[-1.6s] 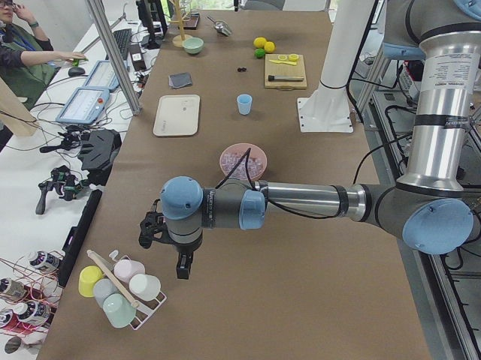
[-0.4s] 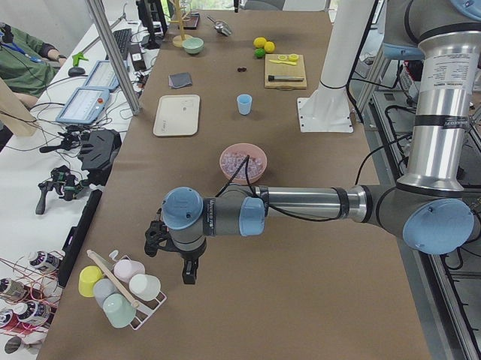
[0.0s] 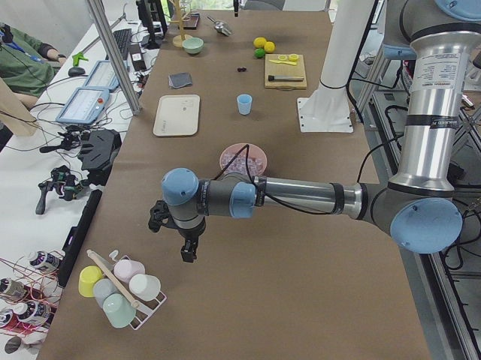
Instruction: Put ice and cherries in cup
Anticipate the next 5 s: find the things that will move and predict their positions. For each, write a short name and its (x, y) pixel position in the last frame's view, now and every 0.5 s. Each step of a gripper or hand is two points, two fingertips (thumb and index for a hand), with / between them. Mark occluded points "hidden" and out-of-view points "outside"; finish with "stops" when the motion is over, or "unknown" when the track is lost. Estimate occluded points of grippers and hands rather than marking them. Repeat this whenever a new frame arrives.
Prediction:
human hand on the right: (60, 58)/(66, 58) (58, 59)/(64, 60) (56, 60)/(61, 62) (55, 62)/(59, 65) (55, 64)/(58, 67) stops
robot's left gripper: (194, 257)/(201, 230) (200, 229)/(205, 205) (214, 195)/(217, 174) (234, 165)/(240, 147) (242, 155)/(253, 140) (238, 162)/(253, 152) (239, 169)/(255, 161) (238, 172)/(255, 165) (239, 175)/(256, 169) (239, 176)/(255, 170) (237, 178)/(254, 172)

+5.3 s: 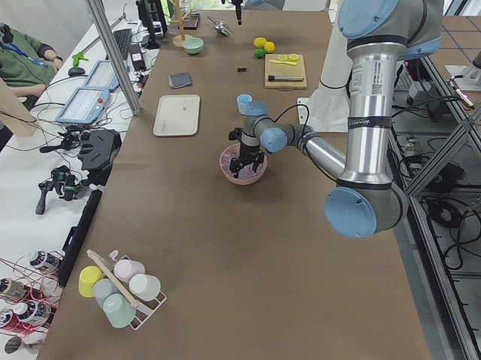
clear ice cube: (243, 173) (243, 174) (243, 175) (241, 169) (237, 152) (233, 136) hidden hidden hidden hidden hidden
robot's left gripper: (237, 178)/(253, 173) (235, 180)/(251, 174) (237, 179)/(248, 175) (240, 175)/(246, 172) (237, 161)/(243, 158) (235, 141)/(238, 136) (231, 125)/(230, 119) (234, 111)/(230, 105) (247, 97)/(243, 92) stops

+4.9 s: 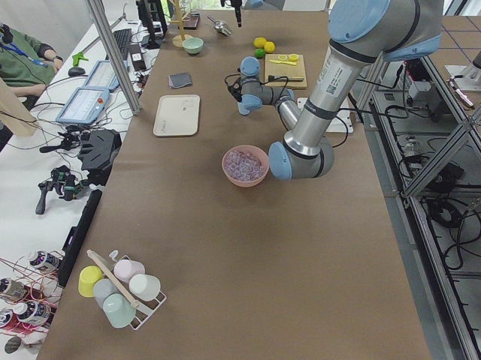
robot's left gripper: (250, 98)/(246, 93) (250, 101)/(245, 93) (245, 108)/(237, 94) (236, 123)/(236, 109) (236, 147)/(243, 134) (234, 163)/(242, 150) (233, 168)/(241, 155) (235, 168)/(243, 155) (236, 167)/(243, 156) (238, 164)/(242, 157) (239, 161)/(242, 156)

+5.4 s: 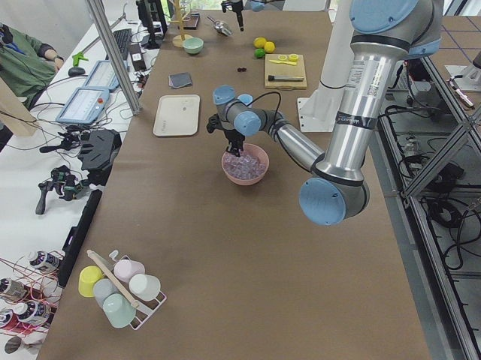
robot's left gripper: (238, 157)/(241, 152) (234, 150)/(236, 145) (226, 131)/(225, 125) (242, 108)/(241, 103) (249, 101)/(247, 96) (252, 99)/(250, 95) (253, 102)/(249, 91) (240, 114)/(235, 101) (225, 128)/(225, 114) (226, 145)/(231, 131) (233, 162)/(238, 148)

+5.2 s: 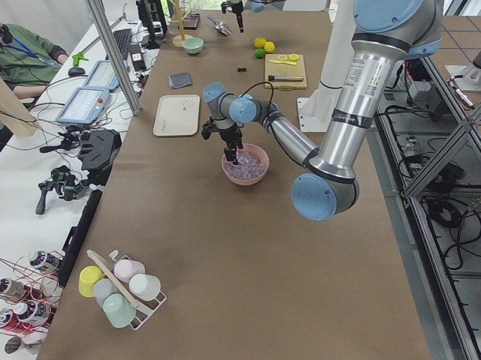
robot's left gripper: (237, 164)/(241, 150) (248, 168)/(250, 153) (254, 169)/(252, 154) (256, 169)/(253, 154) (257, 170)/(253, 155) (259, 168)/(255, 156) (261, 166)/(258, 156) (260, 161)/(260, 159) (257, 158)/(257, 157) (251, 154)/(250, 152) (248, 160)/(245, 146)

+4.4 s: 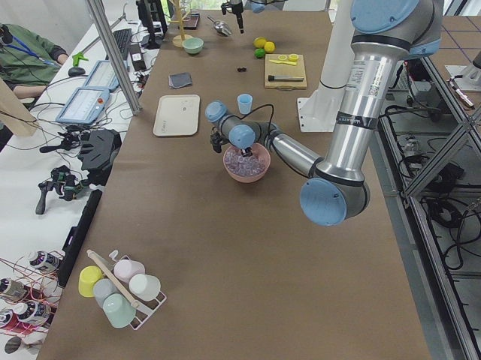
clear ice cube: (247, 161) (247, 161) (246, 160) (246, 158) (245, 155) (242, 149) (237, 139) (229, 122) hidden hidden hidden
robot's left gripper: (251, 154)/(251, 153) (249, 160)/(246, 146) (245, 164)/(244, 150) (243, 163)/(243, 151) (245, 157)/(245, 153) (246, 154)/(246, 150) (236, 139)/(236, 135) (226, 119)/(225, 115) (225, 111)/(224, 107) (234, 96)/(232, 93) (240, 93)/(238, 90)

